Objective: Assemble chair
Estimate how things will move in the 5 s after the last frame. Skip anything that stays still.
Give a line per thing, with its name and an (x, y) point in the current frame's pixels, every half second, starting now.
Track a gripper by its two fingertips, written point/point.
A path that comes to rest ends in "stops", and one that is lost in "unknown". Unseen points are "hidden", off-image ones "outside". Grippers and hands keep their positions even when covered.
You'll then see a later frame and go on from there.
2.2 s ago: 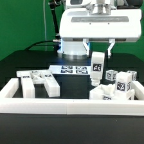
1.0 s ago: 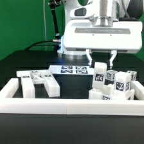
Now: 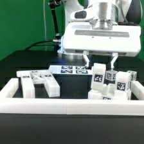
white threaded chair leg: (98, 79) (98, 79) (98, 79) (98, 80) (98, 80) (98, 80) (98, 80) (98, 80) (97, 80) (96, 80) (95, 80)
gripper: (94, 68)/(105, 69) (87, 68)/(112, 70) (85, 60)/(111, 61) (86, 64)/(111, 65) (86, 66)/(111, 66) (83, 69)/(109, 70) (82, 69)/(109, 70) (84, 69)/(110, 69) (80, 70)/(107, 71) (88, 71)/(101, 71) (89, 71)/(100, 72)

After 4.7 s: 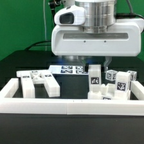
white threaded chair leg: (95, 80) (95, 80) (96, 80) (98, 81) (103, 81) (107, 82) (111, 82) (112, 82) stops
white chair seat with attached leg: (112, 92) (112, 92) (113, 92) (116, 92) (121, 93) (125, 93) (127, 92) stops
gripper: (89, 71)/(101, 71) (89, 71)/(100, 72) (90, 70)/(100, 73) (94, 70)/(100, 74) (100, 70)/(103, 75) (108, 71)/(106, 75) (112, 71)/(109, 75) (114, 70)/(110, 76) (110, 69)/(117, 79) (105, 70)/(123, 78) (103, 71)/(125, 77)

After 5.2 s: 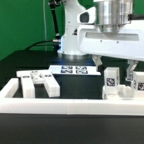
gripper: (103, 72)/(126, 76) (102, 73)/(125, 76) (105, 73)/(128, 76) (110, 74)/(121, 76) (111, 74)/(121, 76) (113, 74)/(119, 77) (115, 74)/(118, 77) (117, 75)/(115, 78) (117, 74)/(115, 79) (112, 74)/(122, 80) (106, 75)/(127, 79)

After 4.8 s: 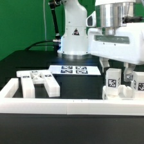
gripper: (109, 74)/(125, 79) (104, 75)/(128, 78) (102, 76)/(127, 78) (108, 77)/(120, 77) (108, 76)/(119, 78) (110, 76)/(117, 79) (112, 76)/(114, 79) (114, 76)/(112, 79) (115, 76)/(112, 80) (111, 75)/(118, 81) (106, 76)/(123, 81)

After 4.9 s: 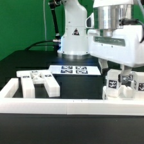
gripper: (107, 75)/(122, 81) (103, 76)/(125, 80) (100, 77)/(126, 80) (107, 78)/(118, 79) (107, 78)/(118, 79) (110, 77)/(117, 80) (113, 77)/(115, 81) (115, 78)/(114, 81) (115, 76)/(114, 83) (110, 77)/(120, 83) (105, 77)/(125, 82)

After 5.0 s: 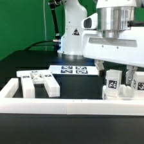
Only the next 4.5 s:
gripper: (105, 77)/(125, 82) (102, 77)/(127, 81) (101, 78)/(123, 80) (106, 78)/(118, 80) (108, 78)/(118, 80) (109, 78)/(115, 81) (113, 78)/(113, 81) (114, 79)/(111, 81) (115, 78)/(111, 83) (109, 77)/(117, 83)

